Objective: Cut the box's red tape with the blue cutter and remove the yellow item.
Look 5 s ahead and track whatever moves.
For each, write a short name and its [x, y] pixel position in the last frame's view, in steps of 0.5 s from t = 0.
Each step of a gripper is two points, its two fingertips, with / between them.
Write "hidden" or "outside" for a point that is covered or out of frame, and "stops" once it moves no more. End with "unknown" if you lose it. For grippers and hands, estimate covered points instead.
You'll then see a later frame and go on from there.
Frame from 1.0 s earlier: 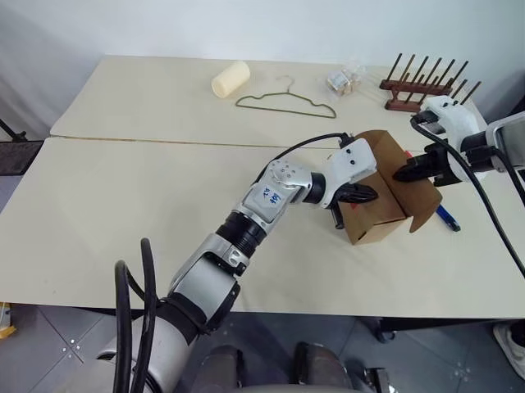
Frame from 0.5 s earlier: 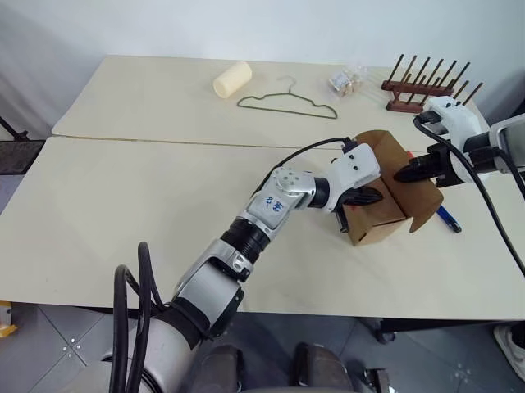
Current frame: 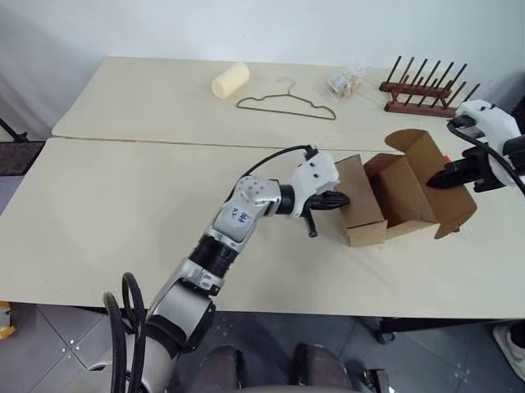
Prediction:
brown cardboard box: [404, 191] [369, 213] [354, 215] [347, 214] [347, 214] [347, 214] [351, 214] [354, 214] [342, 212] [339, 212] [329, 210]
yellow and white plush toy: hidden [327, 233] [312, 232] [304, 232] [304, 232] [304, 232] [306, 233] [317, 227] [296, 132] [146, 195] [141, 196]
left gripper: [348, 198]/[350, 201] [308, 219]/[310, 224] [283, 210]/[287, 216] [194, 210]/[212, 233] [96, 236]/[119, 257] [281, 183]/[288, 217] [313, 210]/[308, 233] [320, 210]/[322, 220] [281, 119]/[287, 124] [126, 190]/[140, 197] [107, 195]/[139, 214]
right gripper: [429, 180]/[427, 184] [395, 202]/[393, 206] [381, 205]/[379, 210] [413, 147]/[395, 169] [394, 173]/[388, 221] [413, 179]/[405, 237] [408, 178]/[394, 233] [409, 174]/[392, 228] [379, 183]/[363, 231] [316, 192]/[310, 242] [313, 193]/[308, 246]

